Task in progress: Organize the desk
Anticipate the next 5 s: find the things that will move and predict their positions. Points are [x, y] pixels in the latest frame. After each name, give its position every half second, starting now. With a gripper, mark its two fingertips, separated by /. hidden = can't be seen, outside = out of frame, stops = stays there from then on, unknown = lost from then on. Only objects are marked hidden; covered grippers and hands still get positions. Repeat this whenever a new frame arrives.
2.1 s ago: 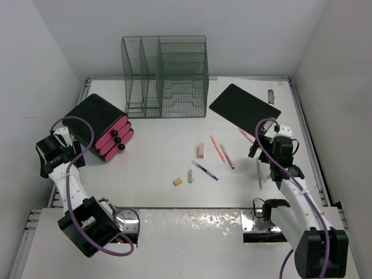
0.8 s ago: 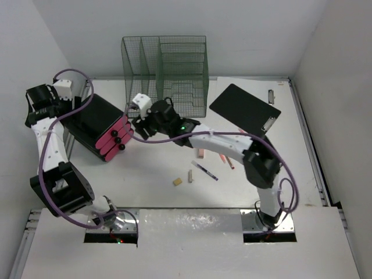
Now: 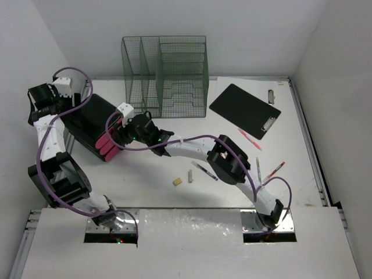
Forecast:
pink top drawer: [101, 122] [101, 122] [104, 125] [115, 135] [118, 137] [119, 138] stops
blue pen: [205, 170] [205, 170] [205, 170] [205, 170] [205, 170] [205, 170] [205, 170] [205, 171] [192, 151] [152, 141] [118, 138]
robot's right gripper: [113, 134]/[119, 129] [113, 133]/[117, 129] [117, 135]/[120, 132] [132, 146]/[134, 143] [135, 156]/[146, 141] [174, 144]/[179, 138] [203, 165]/[210, 158] [204, 169]/[204, 169] [193, 151]/[193, 151] [121, 121]/[121, 121] [116, 136]/[116, 136]

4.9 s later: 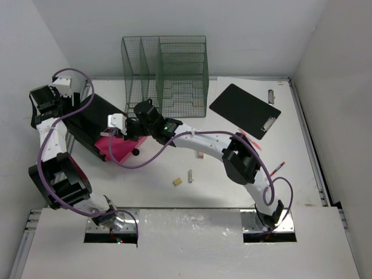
blue pen: [116, 135] [128, 152] [130, 152] hidden hidden hidden hidden hidden hidden hidden hidden
grey pen with red end: hidden hidden [227, 156] [227, 156] [227, 156] hidden hidden hidden hidden [130, 149] [130, 149]
orange highlighter: hidden hidden [217, 149] [217, 149] [215, 149] [211, 151] [209, 152] stops
robot's left gripper: [59, 109]/[75, 111] [57, 109]/[74, 110] [57, 109]/[74, 110] [57, 109]/[74, 110] [57, 109]/[74, 110] [57, 109]/[74, 111] [58, 109]/[75, 111] [58, 109]/[75, 111] [59, 109]/[76, 111] [66, 111]/[82, 112] [68, 111]/[84, 113]
robot's right gripper: [116, 135]/[116, 135] [118, 140]/[118, 133] [140, 123]/[145, 112] [217, 146]/[225, 142] [223, 153]/[227, 151] [226, 149]/[226, 149] [135, 114]/[135, 114] [119, 138]/[119, 134] [136, 129]/[142, 110] [262, 143]/[279, 150] [266, 167]/[278, 178]

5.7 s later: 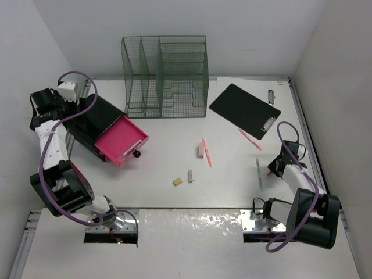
red pen with clear cap: [276, 168] [226, 155] [167, 141] [119, 132] [128, 147] stops
grey-green pen: [259, 173] [259, 173] [259, 173] [259, 173] hidden [259, 173] [256, 172] [248, 158] [240, 138] [119, 138] [122, 142]
robot's left gripper: [69, 114]/[85, 116] [87, 99]/[101, 104] [79, 96]/[96, 100] [61, 109]/[79, 109] [62, 110]/[80, 111] [65, 111]/[82, 112] stops
robot's right gripper: [273, 169]/[273, 169] [259, 114]/[259, 114] [135, 116]/[135, 116] [120, 130]/[120, 130] [128, 135]/[133, 117] [237, 113]/[256, 112] [250, 169]/[265, 171] [256, 169]/[256, 169] [190, 107]/[190, 107] [121, 134]/[121, 134] [120, 141]/[121, 130]

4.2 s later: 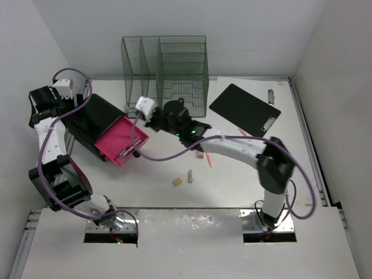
grey-green pen: hidden [119, 138] [125, 147] [126, 149] stops
orange highlighter: [207, 152] [207, 152] [207, 152] [207, 152] [207, 152] [209, 151] [202, 147] [147, 141] [122, 142] [127, 146] [127, 146]
robot's right gripper: [142, 114]/[142, 114] [120, 137]/[120, 135] [124, 136]/[126, 125] [209, 105]/[223, 100] [211, 151]/[220, 149] [208, 151]/[210, 151] [215, 133]/[215, 133] [126, 125]/[126, 125] [124, 142]/[124, 134] [150, 117]/[158, 102] [243, 131]/[259, 130]

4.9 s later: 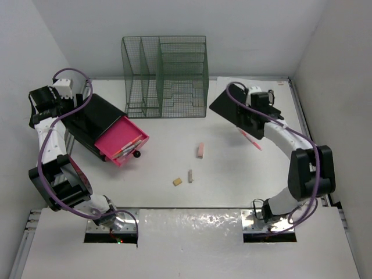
pink top drawer: [121, 140] [121, 140] [121, 140] [121, 140] [121, 140] [121, 140] [121, 140] [121, 140] [121, 140] [114, 134] [103, 125]
grey pen with red end: [130, 150] [130, 150] [130, 150] [130, 150] [130, 150] [130, 150] [130, 150] [130, 150] [130, 150] [122, 144] hidden
red pen with clear cap: [129, 148] [129, 148] [129, 148] [129, 148] [129, 148] [129, 148] [129, 148] [129, 148] [129, 148] [122, 142] hidden
grey-green pen: [127, 149] [127, 149] [127, 149] [127, 149] [127, 149] [128, 150] [128, 151] [128, 151] [128, 151] [121, 145] hidden
orange highlighter: [127, 146] [127, 146] [127, 146] [127, 146] [127, 146] [127, 147] [127, 148] [127, 148] [127, 148] [121, 142] hidden
pink highlighter: [250, 139] [250, 139] [247, 140] hidden [121, 138] [122, 142] [123, 146] [123, 146] [123, 146] [118, 140] hidden
robot's right gripper: [239, 120]/[255, 118] [242, 138]/[255, 137] [246, 139]/[246, 139] [168, 110]/[168, 110] [118, 133]/[118, 133] [120, 139]/[120, 130] [136, 134]/[143, 125] [143, 157]/[149, 150] [136, 160]/[142, 154] [131, 152]/[135, 147] [111, 134]/[116, 129]

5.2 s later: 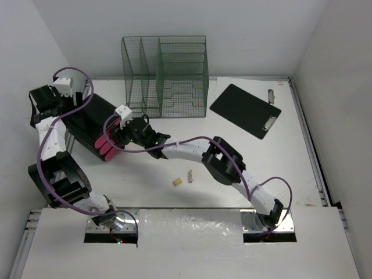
pink middle drawer: [103, 129] [103, 128] [103, 128] [103, 128] [113, 136] [123, 145] stops
robot's left gripper: [64, 109]/[81, 110] [63, 109]/[80, 110] [63, 109]/[80, 110] [63, 109]/[80, 110] [63, 108]/[80, 110] [63, 108]/[80, 110] [70, 109]/[87, 111] [176, 131]/[182, 146] [175, 177]/[177, 193] [180, 181]/[180, 182] [158, 124]/[160, 126]
robot's right gripper: [111, 133]/[116, 129] [116, 136]/[123, 130] [114, 136]/[120, 131] [115, 139]/[119, 136] [126, 146]/[129, 143] [138, 163]/[147, 150] [163, 148]/[175, 134] [221, 127]/[240, 125] [235, 133]/[255, 133] stops

